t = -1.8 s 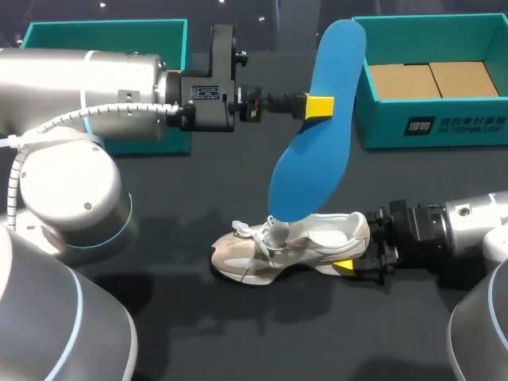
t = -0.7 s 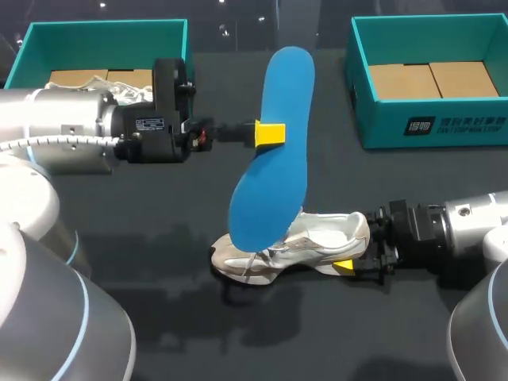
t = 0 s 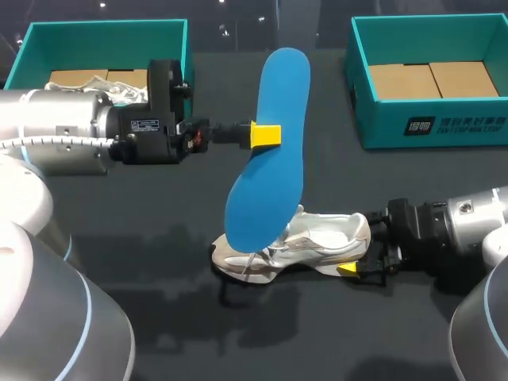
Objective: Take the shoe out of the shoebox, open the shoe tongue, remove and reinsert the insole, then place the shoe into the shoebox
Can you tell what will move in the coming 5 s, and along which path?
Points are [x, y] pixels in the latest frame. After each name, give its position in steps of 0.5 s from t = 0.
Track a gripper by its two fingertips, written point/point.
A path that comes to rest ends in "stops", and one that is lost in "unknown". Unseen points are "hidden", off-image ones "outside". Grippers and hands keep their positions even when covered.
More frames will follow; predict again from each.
white and beige sneaker: [292, 247] [292, 247] [291, 247] [291, 248] [292, 248] [292, 248] [292, 248] [292, 248] [292, 248] [292, 242] [291, 236]
robot's right gripper: [340, 269]/[340, 234] [350, 259]/[349, 226] [348, 256]/[349, 225] [349, 264]/[353, 232] [350, 264]/[352, 231] [341, 249]/[342, 215] [327, 244]/[327, 210] [316, 245]/[317, 213] [311, 235]/[311, 229] [312, 227]/[312, 226] [313, 223]/[314, 222]

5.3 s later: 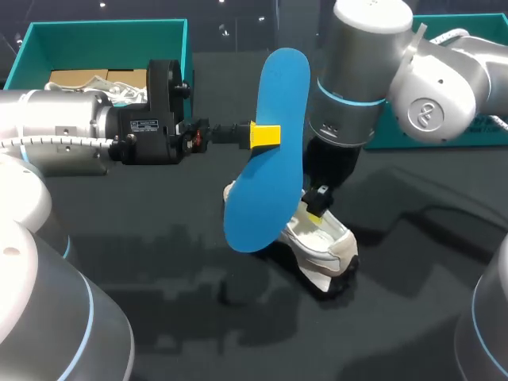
blue and black insole: [270, 156] [270, 156] [270, 156] [270, 156] [270, 156] [270, 156] [270, 156] [270, 155] [267, 125] [272, 99] [279, 93]
robot's left gripper: [280, 134]/[280, 135] [280, 134]/[280, 135] [280, 134]/[280, 135] [280, 134]/[280, 135] [280, 134]/[280, 135] [280, 134]/[280, 135] [280, 134]/[280, 135] [280, 134]/[280, 135] [276, 115]/[276, 117] [282, 90]/[282, 92] [284, 99]/[284, 101]
robot's right gripper: [314, 223]/[315, 222] [308, 228]/[310, 227] [309, 230]/[311, 230] [308, 229]/[309, 229] [306, 230]/[307, 230] [298, 232]/[312, 232] [290, 223]/[328, 225] [295, 220]/[333, 223] [319, 191]/[350, 206] [337, 186]/[361, 207] [337, 159]/[352, 185]

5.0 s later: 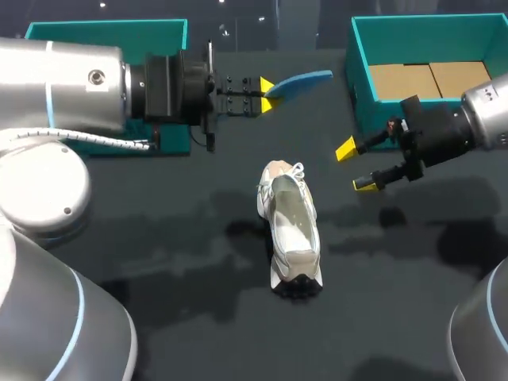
blue and black insole: [279, 93] [281, 107] [272, 125] [271, 134] [276, 145] [285, 150] [293, 149] [300, 149] stops
robot's left gripper: [284, 99]/[284, 101] [292, 113]/[292, 116] [282, 138]/[282, 140] [280, 149]/[280, 151] [285, 160]/[285, 162] [292, 162]/[292, 163] [302, 165]/[302, 166] [310, 165]/[309, 167] [310, 166]/[310, 167] [310, 166]/[309, 167] [289, 144]/[286, 166]
robot's right gripper: [337, 159]/[352, 185] [337, 145]/[348, 174] [340, 130]/[345, 161] [335, 123]/[341, 153] [323, 119]/[327, 147] [313, 123]/[315, 148] [302, 132]/[303, 147] [295, 137]/[294, 147] [294, 138]/[293, 145] [295, 143]/[295, 144] [297, 144]/[297, 146]

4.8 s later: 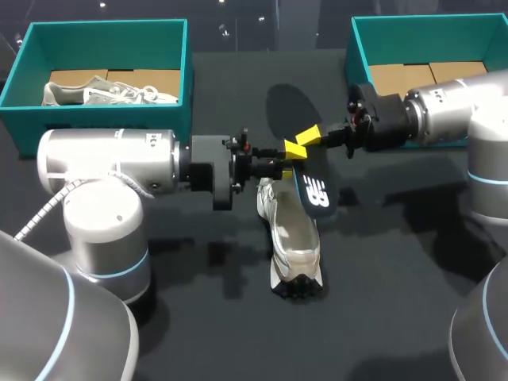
blue and black insole: [302, 148] [304, 151] [301, 155] [298, 159] stops
robot's left gripper: [304, 155]/[302, 166] [270, 132]/[263, 166] [262, 115]/[251, 153] [261, 80]/[236, 118] [274, 50]/[241, 91] [296, 33]/[250, 67] [325, 29]/[273, 57] [327, 41]/[275, 59] [322, 56]/[271, 65] [312, 48]/[260, 63] [279, 60]/[229, 85]

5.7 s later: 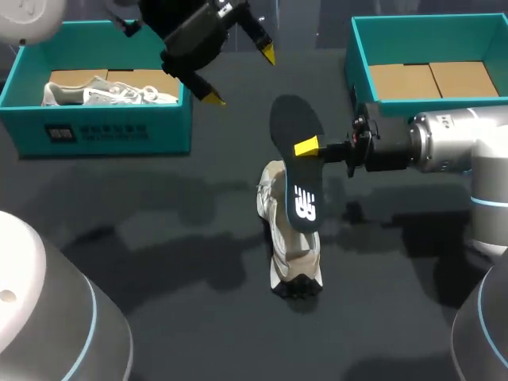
blue and black insole: [298, 160] [299, 160] [299, 159] [302, 157] [306, 153] [300, 148] [295, 148] [289, 150] [286, 149] [283, 149] [272, 151]
robot's left gripper: [268, 64]/[225, 100] [264, 66]/[227, 107] [260, 69]/[229, 112] [259, 84]/[232, 125] [255, 92]/[237, 132] [266, 106]/[254, 142] [278, 115]/[273, 135] [283, 120]/[280, 133] [289, 125]/[287, 132] [289, 128]/[289, 129] [276, 126]/[276, 128]
robot's right gripper: [294, 152]/[294, 154] [294, 152]/[294, 154] [294, 152]/[294, 154] [297, 146]/[297, 148] [301, 144]/[301, 146] [295, 137]/[295, 139] [289, 137]/[288, 139] [284, 138]/[283, 140] [280, 138]/[279, 140] [280, 137]/[279, 142] [306, 128]/[302, 152]

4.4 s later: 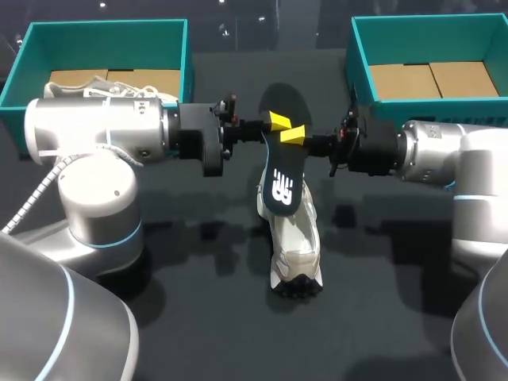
blue and black insole: [285, 148] [277, 150] [254, 156] [251, 165] [253, 177] [251, 181] [253, 184] [262, 211] [261, 218] [261, 224] [260, 228]
robot's left gripper: [289, 127]/[289, 129] [281, 126]/[280, 128] [258, 132]/[257, 134] [255, 141]/[254, 143] [256, 151]/[256, 153] [257, 158]/[256, 161] [260, 165]/[260, 168] [265, 190]/[264, 193] [265, 202]/[265, 205] [267, 207]/[266, 210] [282, 226]/[282, 229]
robot's right gripper: [280, 138]/[279, 140] [298, 130]/[294, 151] [315, 126]/[310, 154] [321, 140]/[319, 152] [323, 153]/[321, 159] [326, 170]/[329, 160] [331, 185]/[332, 168] [342, 205]/[337, 180] [335, 226]/[330, 194] [332, 237]/[329, 203] [334, 253]/[331, 216]

